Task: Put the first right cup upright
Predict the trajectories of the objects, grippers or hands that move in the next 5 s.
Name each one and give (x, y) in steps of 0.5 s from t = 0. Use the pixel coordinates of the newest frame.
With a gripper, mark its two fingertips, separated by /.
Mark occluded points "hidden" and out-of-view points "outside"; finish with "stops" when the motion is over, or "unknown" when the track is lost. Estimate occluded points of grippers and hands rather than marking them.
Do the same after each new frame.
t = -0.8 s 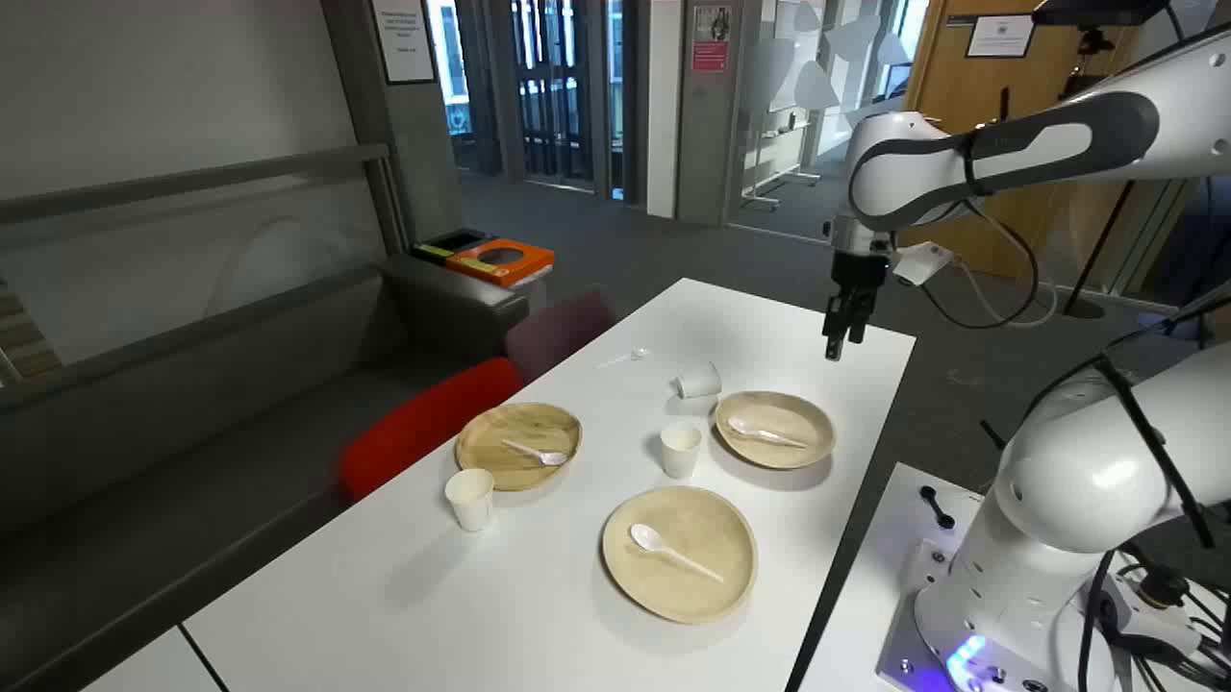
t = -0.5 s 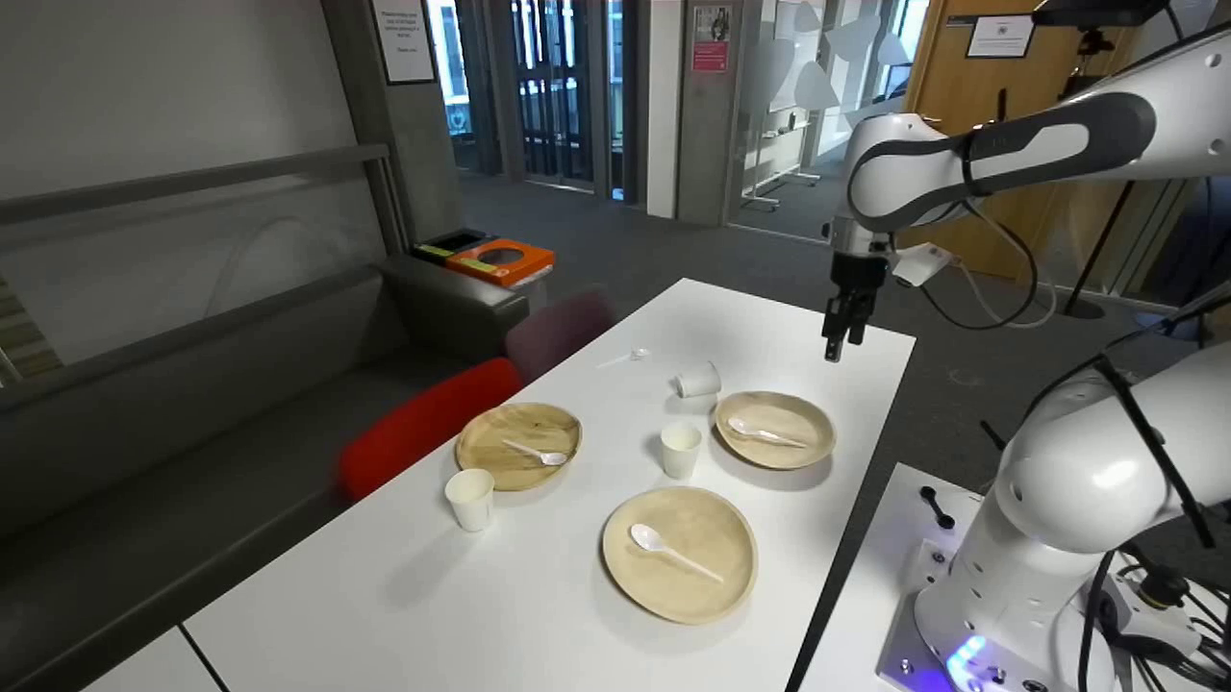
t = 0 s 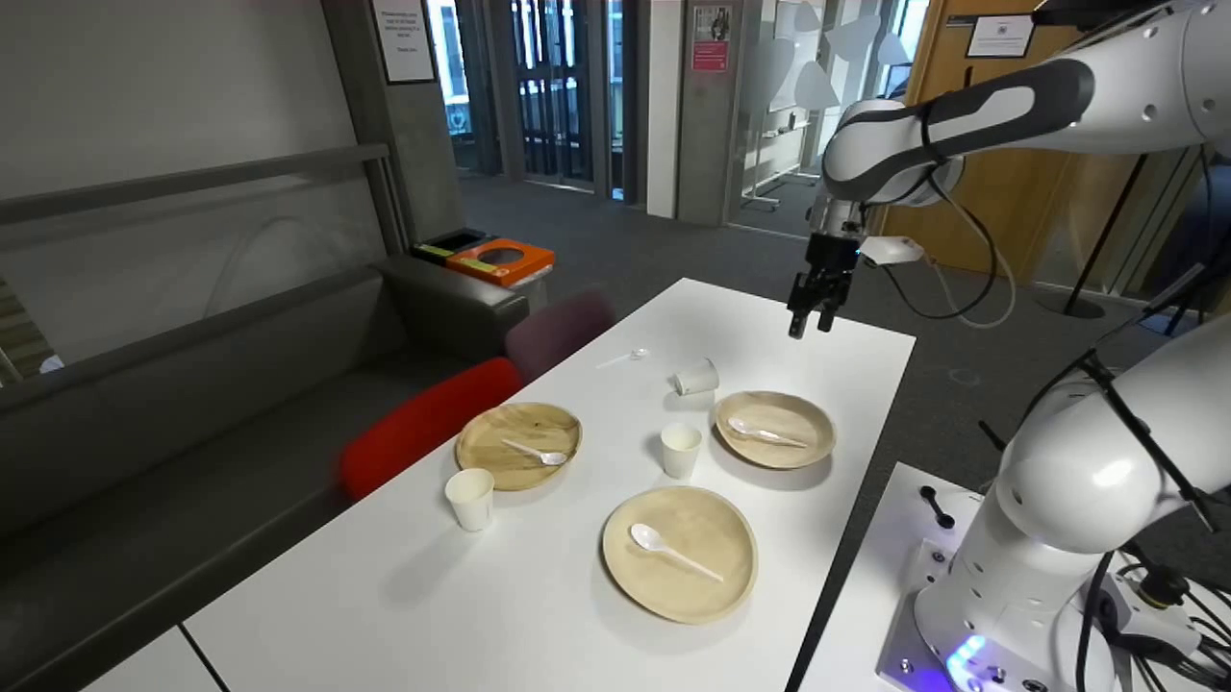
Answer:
gripper: (823, 332)/(796, 339) (777, 314)/(745, 310) (753, 323)/(719, 318) (751, 326)/(716, 322) (747, 330)/(712, 326) (734, 340)/(700, 331) (727, 353)/(693, 344) (722, 358)/(689, 349) (718, 366)/(685, 355) (703, 372)/(678, 361) (690, 369)/(685, 367)

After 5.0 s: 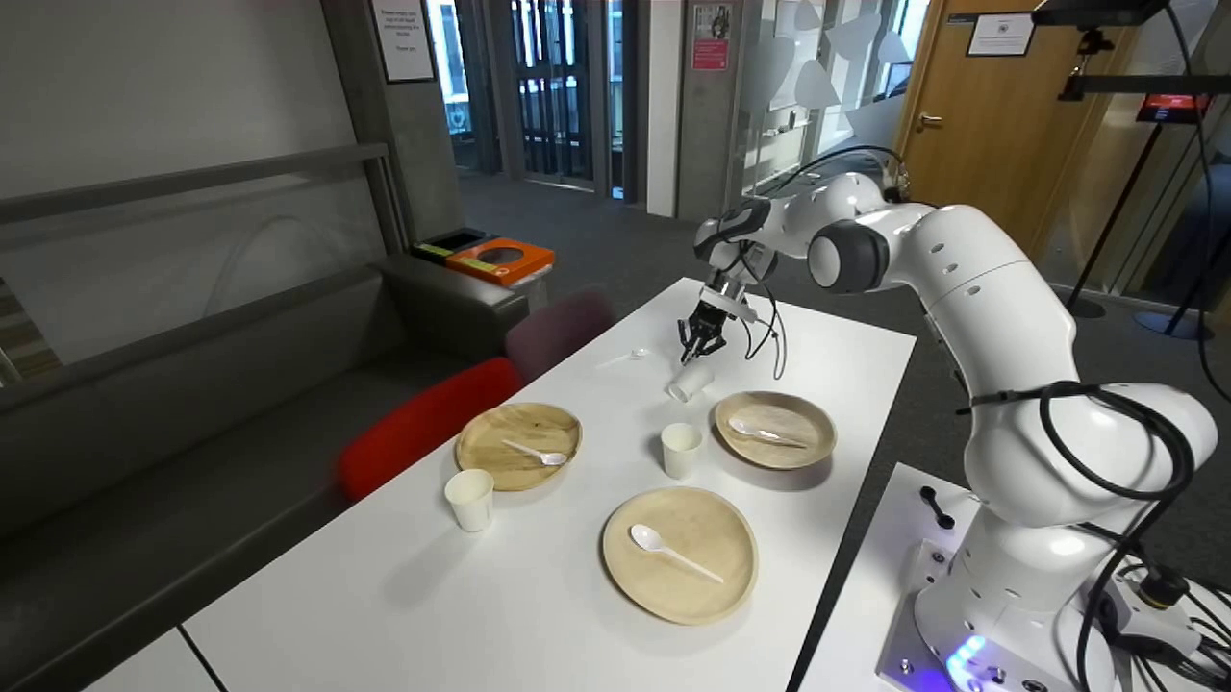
white paper cup: (690, 381) (694, 346) (710, 342) (728, 339) (742, 339) (736, 361) stops
gripper: (690, 369)/(685, 367) (691, 335)/(691, 334) (709, 295)/(707, 294) (704, 311)/(703, 311) (732, 329)/(731, 329) (722, 354)/(721, 354) (726, 352)/(725, 352) (725, 347)/(724, 347) (728, 349)/(724, 350) (744, 348)/(720, 352) (757, 342)/(721, 346)

